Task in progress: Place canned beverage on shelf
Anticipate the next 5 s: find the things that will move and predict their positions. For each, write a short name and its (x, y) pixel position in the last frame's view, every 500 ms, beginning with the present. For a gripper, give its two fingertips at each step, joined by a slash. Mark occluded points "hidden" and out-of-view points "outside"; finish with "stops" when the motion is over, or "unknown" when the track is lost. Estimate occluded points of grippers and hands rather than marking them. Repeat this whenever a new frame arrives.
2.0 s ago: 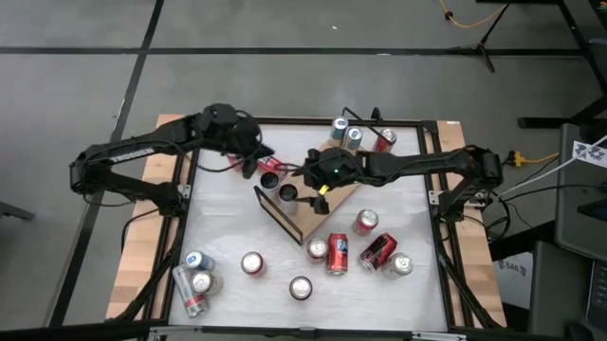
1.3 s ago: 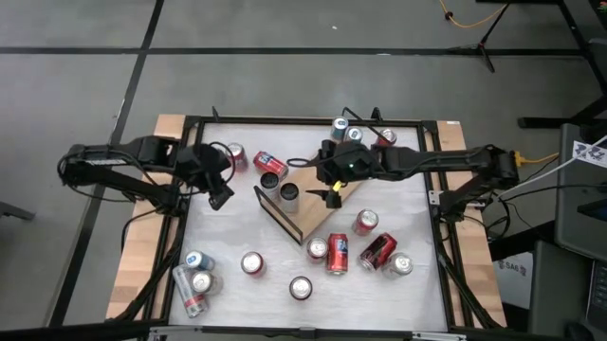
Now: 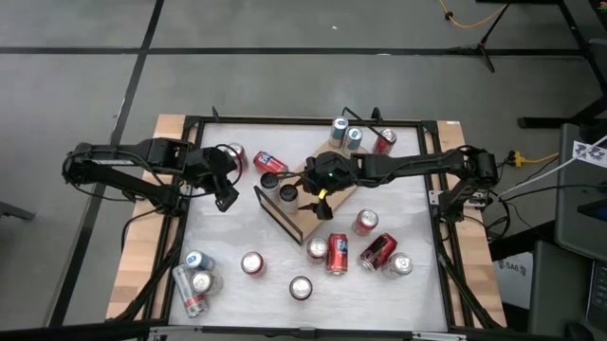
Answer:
robot's left gripper: (239, 194)/(239, 194) (239, 194)/(239, 194) (240, 194)/(240, 194) (240, 191)/(240, 191) (240, 190)/(241, 192) (231, 189)/(238, 200) (228, 158)/(240, 169) (228, 140)/(240, 149) stops
robot's right gripper: (298, 207)/(295, 185) (299, 191)/(300, 169) (295, 202)/(294, 180) (301, 198)/(300, 176) (316, 185)/(315, 161) stops

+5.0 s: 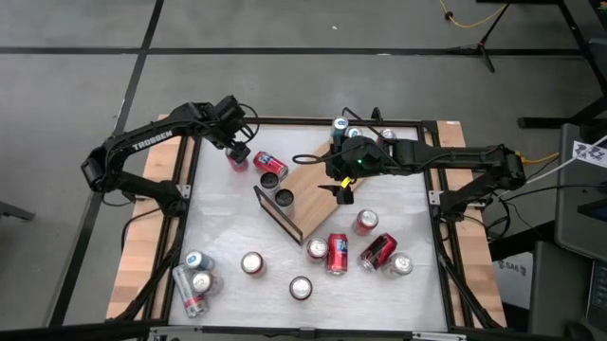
red soda can: (237, 158) (237, 158) (237, 158) (237, 158) (237, 158) (238, 157) (252, 137) (274, 133) (291, 156) (295, 168) (293, 172)
robot's left gripper: (231, 142)/(243, 153) (227, 139)/(243, 152) (230, 145)/(245, 159) (231, 147)/(246, 160) (232, 148)/(244, 158) (230, 147)/(243, 155) (239, 119)/(253, 125) (267, 117)/(281, 124) (286, 149)/(297, 159) (287, 156)/(297, 168) (287, 162)/(297, 175)
robot's right gripper: (319, 185)/(318, 161) (319, 185)/(318, 161) (319, 185)/(318, 161) (319, 185)/(318, 161) (319, 185)/(318, 161) (319, 184)/(319, 160) (319, 184)/(319, 160) (327, 185)/(326, 161) (343, 180)/(344, 156) (347, 184)/(347, 161) (347, 184)/(347, 161)

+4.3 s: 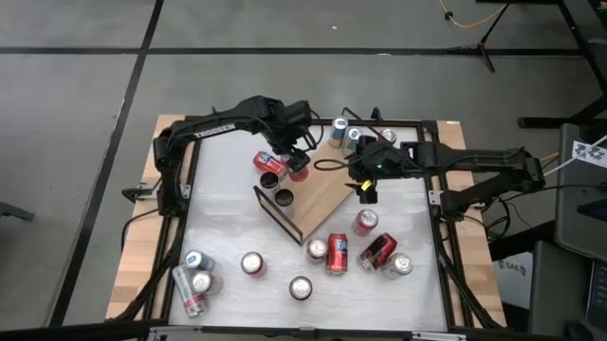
red soda can: (296, 167) (294, 170) (291, 174) (289, 177) stops
robot's left gripper: (288, 153)/(299, 164) (288, 162)/(297, 175) (283, 164)/(294, 177) (281, 166)/(293, 180) (281, 166)/(293, 181) (281, 167)/(293, 181) (281, 166)/(294, 181) (282, 167)/(295, 182) (283, 169)/(295, 183) (282, 168)/(297, 185) (286, 165)/(301, 183)

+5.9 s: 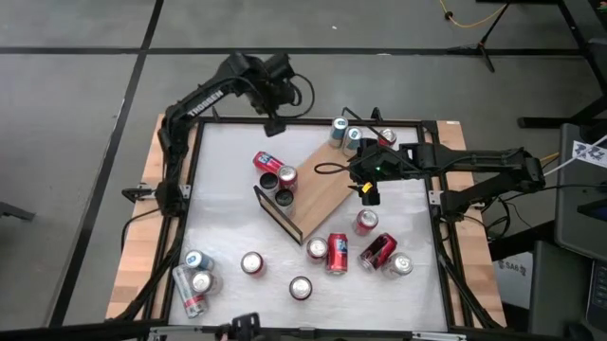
robot's left gripper: (275, 111)/(281, 131) (266, 129)/(266, 146) (271, 131)/(268, 148) (261, 146)/(258, 161) (269, 151)/(263, 168) (268, 156)/(263, 173) (268, 155)/(265, 172) (270, 156)/(267, 171) (267, 158)/(265, 166) (264, 158)/(263, 164) (260, 158)/(260, 163)

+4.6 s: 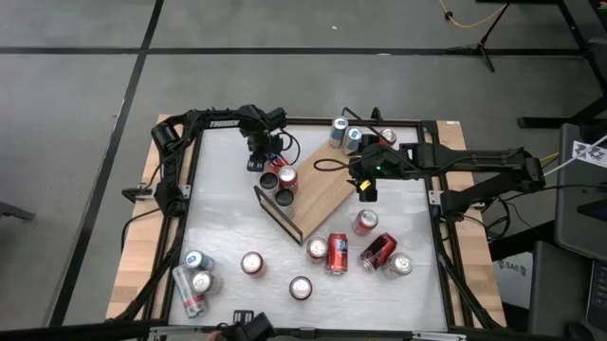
robot's left gripper: (262, 158)/(261, 163) (258, 158)/(258, 163) (251, 149)/(251, 155) (249, 143)/(251, 149) (248, 137)/(251, 151) (250, 135)/(252, 153) (270, 141)/(264, 158) (277, 150)/(268, 167) (276, 153)/(268, 170) stops

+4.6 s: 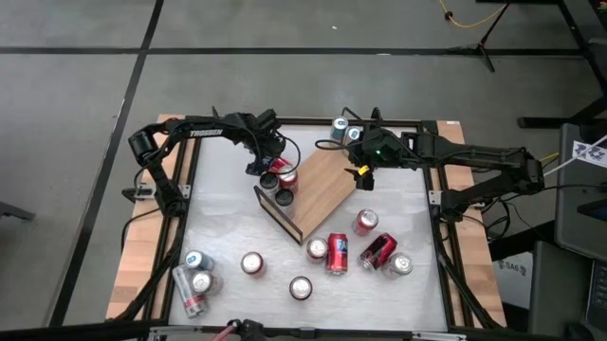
red soda can with blue patch: (277, 165) (268, 165) (260, 165) (251, 166) (234, 176) (240, 185) (237, 195) (225, 213) (217, 219) (214, 219) (212, 219)
robot's left gripper: (274, 152)/(269, 170) (271, 152)/(268, 168) (264, 156)/(264, 170) (242, 161)/(245, 174) (218, 173)/(229, 182) (226, 186)/(241, 189) (221, 201)/(238, 204) (209, 219)/(229, 218) (203, 220)/(225, 221) (203, 219)/(224, 221) (198, 216)/(219, 220)

